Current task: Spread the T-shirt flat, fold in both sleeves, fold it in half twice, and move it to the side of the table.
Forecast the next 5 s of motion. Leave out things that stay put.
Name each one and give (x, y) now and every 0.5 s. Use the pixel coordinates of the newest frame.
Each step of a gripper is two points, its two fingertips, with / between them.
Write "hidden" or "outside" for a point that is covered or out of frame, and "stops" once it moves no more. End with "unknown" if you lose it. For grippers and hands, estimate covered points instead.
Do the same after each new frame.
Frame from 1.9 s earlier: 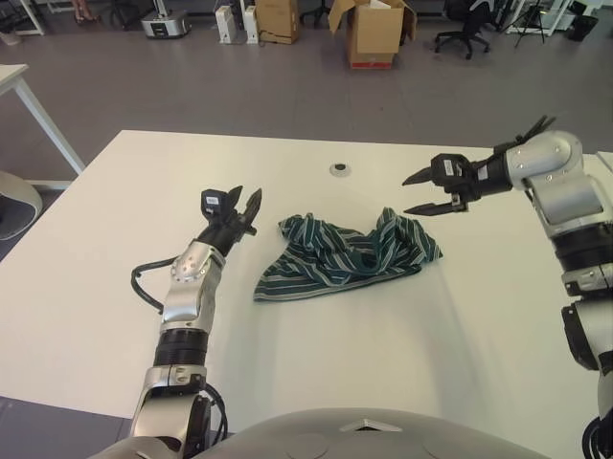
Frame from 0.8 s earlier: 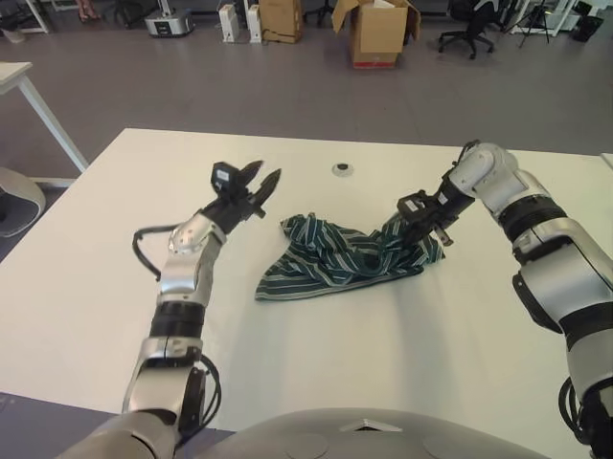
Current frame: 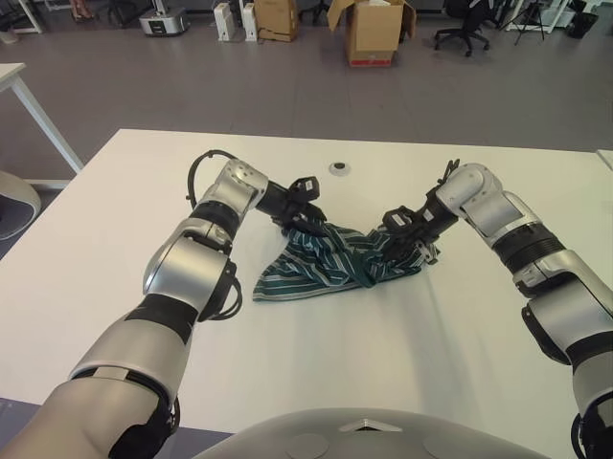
green striped T-shirt: (343, 257) (343, 257) (342, 256) (335, 210) (345, 86) (352, 77) (348, 171) (343, 265) (341, 306) (341, 312) (343, 317)
left gripper: (328, 221)/(328, 236) (339, 239)/(336, 246) (334, 229)/(332, 233) (302, 127)/(300, 134) (235, 0)/(238, 0) outside outside (267, 383)/(264, 389) (270, 362)/(268, 373) (276, 326)/(274, 346) (278, 317)/(273, 340)
right gripper: (380, 254)/(384, 260) (381, 256)/(385, 262) (383, 240)/(386, 246) (424, 144)/(424, 150) (484, 0)/(481, 0) outside outside (434, 399)/(437, 406) (425, 368)/(428, 375) (411, 317)/(412, 323) (425, 308)/(426, 314)

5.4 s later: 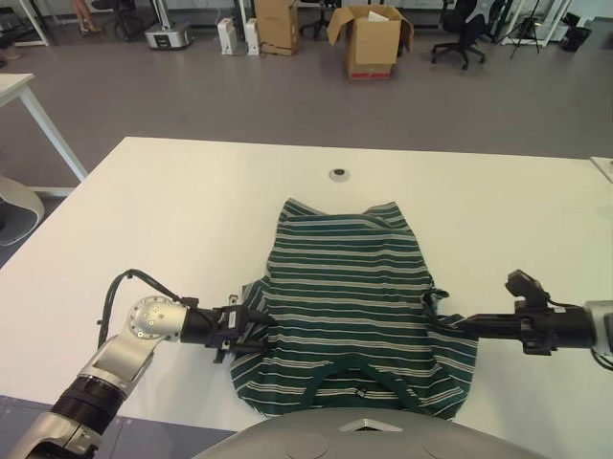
green striped T-shirt: (346, 320) (349, 328) (352, 335) (354, 327) (353, 296) (353, 285) (353, 285) (344, 286) stops
left gripper: (278, 323)/(270, 348) (285, 296)/(280, 318) (293, 269)/(291, 288) (292, 238)/(294, 255) (281, 200)/(286, 216) (260, 242)/(262, 262) (238, 282)/(237, 303) (209, 266)/(212, 281) (200, 268)/(206, 277) (211, 287)/(216, 293) (224, 290)/(224, 294)
right gripper: (451, 324)/(452, 329) (430, 294)/(432, 298) (410, 263)/(412, 267) (405, 227)/(407, 231) (424, 183)/(426, 188) (451, 177)/(452, 182) (466, 181)/(466, 186) (462, 191)/(462, 196) (455, 201)/(454, 206) stops

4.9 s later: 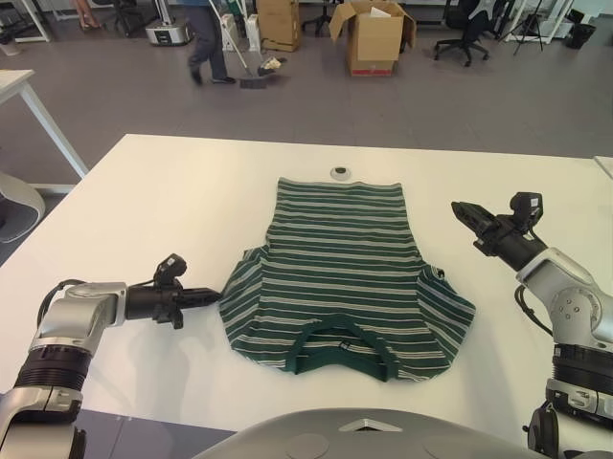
left gripper: (221, 294)/(221, 297) (233, 274)/(233, 278) (253, 268)/(254, 272) (284, 270)/(284, 275) (251, 185)/(251, 188) (250, 195)/(250, 199) (250, 201)/(251, 205) (251, 216)/(253, 221) (252, 231)/(255, 237) (257, 293)/(260, 281) (277, 330)/(280, 315)
right gripper: (452, 201)/(451, 205) (452, 204)/(451, 208) (450, 206)/(449, 210) (451, 222)/(451, 226) (465, 290)/(465, 293) (458, 308)/(458, 312) (457, 294)/(457, 299) (456, 271)/(451, 277) (454, 247)/(446, 254) (444, 288)/(441, 270) (418, 323)/(416, 301)

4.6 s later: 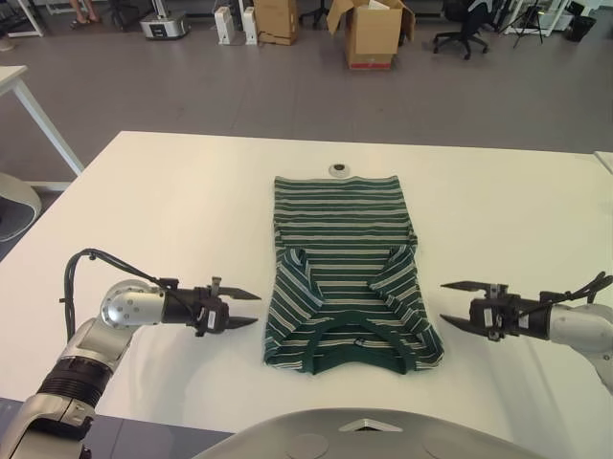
green striped T-shirt: (348, 279) (346, 276) (340, 301) (341, 279) (343, 249) (334, 239) (329, 234) (329, 234) (335, 249) (343, 265) (345, 268)
left gripper: (259, 319)/(262, 298) (281, 333)/(285, 320) (274, 382)/(280, 371) (276, 289)/(279, 287) (286, 206)/(286, 211) (279, 203)/(279, 207) (284, 206)/(284, 211) (300, 240)/(298, 249) (302, 231)/(299, 242) (308, 258)/(306, 277) (273, 297)/(276, 281)
right gripper: (440, 315)/(441, 285) (413, 326)/(410, 305) (409, 368)/(406, 357) (424, 296)/(423, 297) (411, 225)/(411, 230) (399, 199)/(399, 203) (379, 227)/(377, 236) (376, 237)/(370, 249) (380, 238)/(374, 250) (385, 250)/(379, 260) (430, 282)/(430, 264)

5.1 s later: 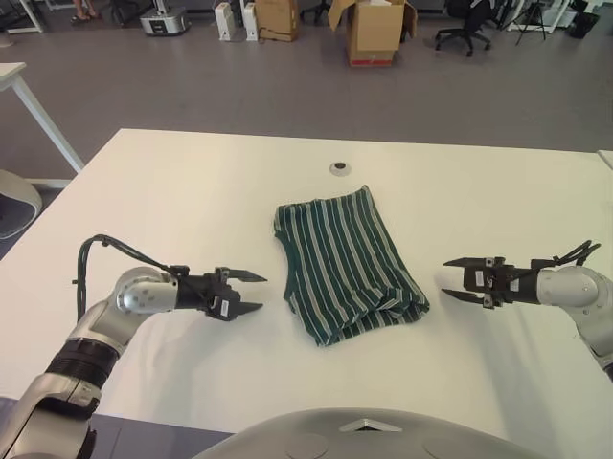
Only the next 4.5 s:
green striped T-shirt: (345, 268) (345, 269) (345, 273) (333, 286) (328, 275) (328, 256) (312, 244) (215, 214) (170, 223) (170, 223)
left gripper: (263, 305)/(268, 279) (313, 325)/(327, 296) (314, 315)/(317, 311) (290, 308)/(289, 311) (283, 278)/(282, 284) (284, 249)/(286, 253) (293, 191)/(301, 203) (232, 210)/(239, 218) (258, 141)/(270, 142) (283, 201)/(294, 200)
right gripper: (442, 290)/(443, 264) (402, 305)/(390, 276) (395, 317)/(391, 308) (393, 293)/(392, 296) (375, 256)/(375, 261) (358, 211)/(359, 216) (379, 186)/(381, 191) (389, 196)/(391, 201) (438, 171)/(435, 175) (435, 196)/(432, 198)

